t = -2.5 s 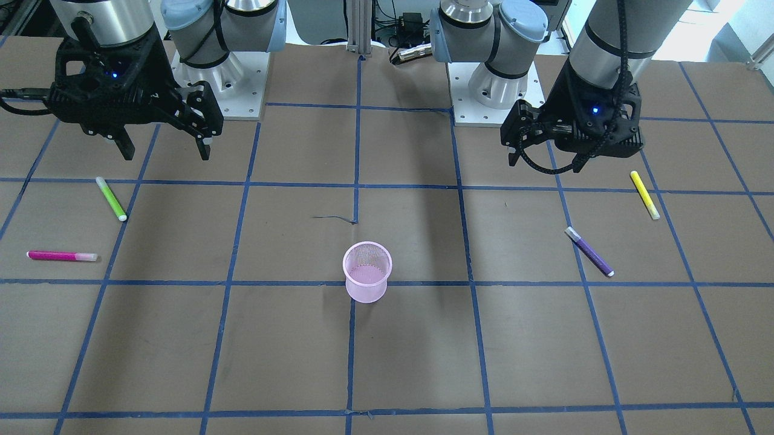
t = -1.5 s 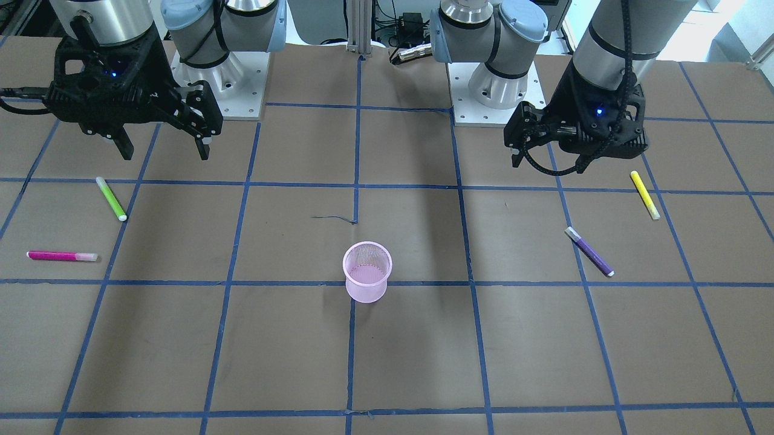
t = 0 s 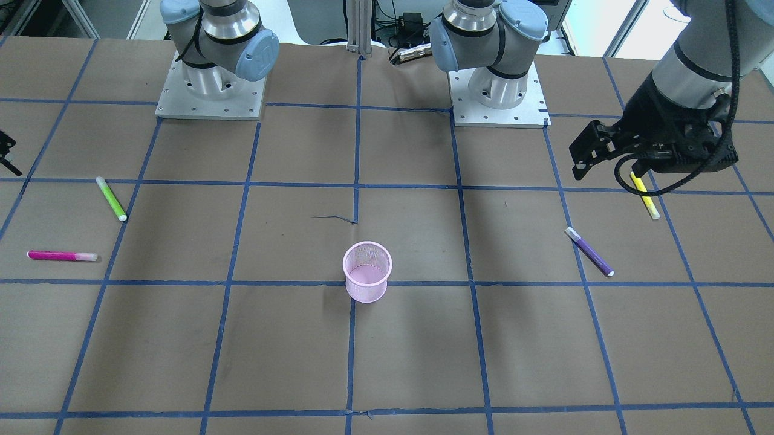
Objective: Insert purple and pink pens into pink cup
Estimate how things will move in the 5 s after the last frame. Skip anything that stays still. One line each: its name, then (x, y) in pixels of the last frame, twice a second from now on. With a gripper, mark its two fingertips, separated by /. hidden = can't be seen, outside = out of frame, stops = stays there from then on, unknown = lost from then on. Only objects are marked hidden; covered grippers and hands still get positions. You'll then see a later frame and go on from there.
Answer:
pink pen: (62, 256) (62, 256) (62, 256) (62, 256) (62, 256) (62, 256) (62, 256) (60, 256) (48, 250) (49, 242) (102, 222)
purple pen: (589, 251) (589, 251) (589, 251) (589, 251) (589, 251) (589, 251) (589, 251) (589, 251) (589, 251) (594, 250) (620, 243)
robot's left gripper: (630, 175)/(576, 176) (665, 180)/(614, 181) (665, 194)/(619, 197) (673, 217)/(631, 225) (653, 239)/(617, 253) (653, 253)/(618, 268) (638, 255)/(605, 272) (626, 260)/(597, 275) (618, 264)/(597, 276) (609, 269)/(599, 275) (616, 274)/(611, 278)
robot's right gripper: (14, 174)/outside outside (12, 234)/outside (43, 234)/(30, 270) (43, 237)/(31, 271) (40, 238)/(29, 268) (43, 243)/(34, 267) (41, 251)/(37, 262) (35, 250)/(33, 258) (7, 241)/(3, 250) (31, 225)/(26, 234)

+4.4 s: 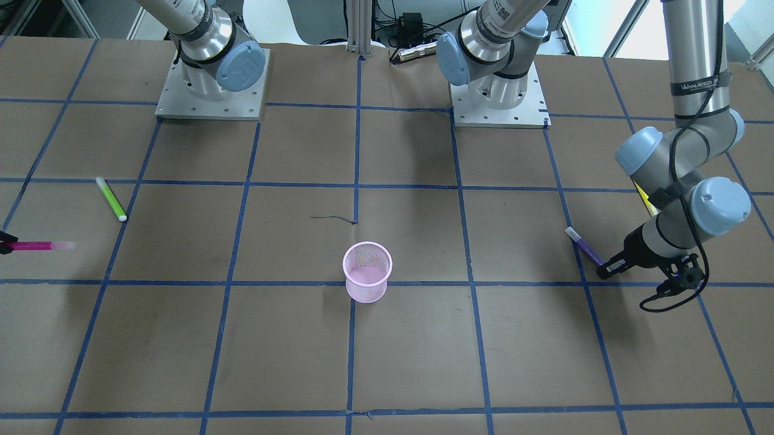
pink pen: (39, 245) (92, 226) (146, 206) (212, 204) (271, 220) (304, 238) (330, 250) (345, 256) (351, 262) (357, 266) (362, 266)
purple pen: (589, 251) (615, 245) (642, 238) (658, 227) (660, 220) (653, 221) (648, 222) (647, 222) stops
robot's left gripper: (612, 267)/(598, 275) (611, 273)/(605, 277) (660, 270)/(653, 273) (694, 247)/(687, 251) (683, 245)/(676, 249) (677, 248)/(669, 252) (673, 248)/(665, 252) stops
robot's right gripper: (12, 243)/(8, 251) (18, 230)/(13, 239) (101, 199)/(97, 209) (185, 188)/(181, 197) (251, 211)/(247, 220) (285, 231)/(283, 240) (306, 233)/(305, 241) (327, 247)/(328, 254) (333, 253)/(334, 261) (336, 249)/(338, 267) (328, 230)/(331, 271)

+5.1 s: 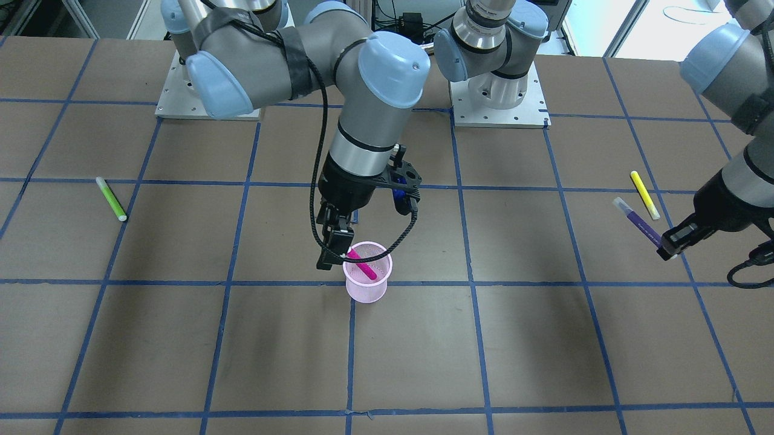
purple pen: (642, 226) (584, 250) (532, 266) (488, 266) (445, 267) (404, 269) (395, 268) (386, 267) (380, 270) (374, 273) (370, 275)
robot's left gripper: (668, 252)/(661, 256) (634, 278)/(625, 281) (545, 292)/(536, 295) (483, 292)/(473, 294) (436, 292)/(426, 294) (406, 296)/(397, 298) (394, 297)/(384, 299) (389, 290)/(379, 292) (389, 287)/(380, 288) (390, 286)/(379, 288) (406, 278)/(361, 286)
robot's right gripper: (323, 226)/(323, 267) (266, 186)/(246, 231) (221, 160)/(180, 203) (230, 158)/(169, 186) (241, 160)/(175, 174) (240, 154)/(176, 161) stops

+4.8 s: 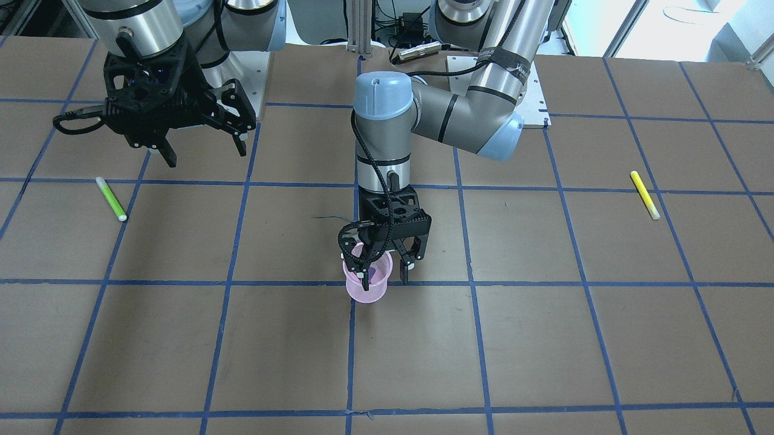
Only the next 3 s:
robot's left gripper: (401, 282)/(367, 288) (415, 276)/(365, 285) (462, 274)/(410, 283) (518, 241)/(467, 245) (574, 196)/(519, 195) (565, 174)/(510, 172) (561, 167)/(507, 168)

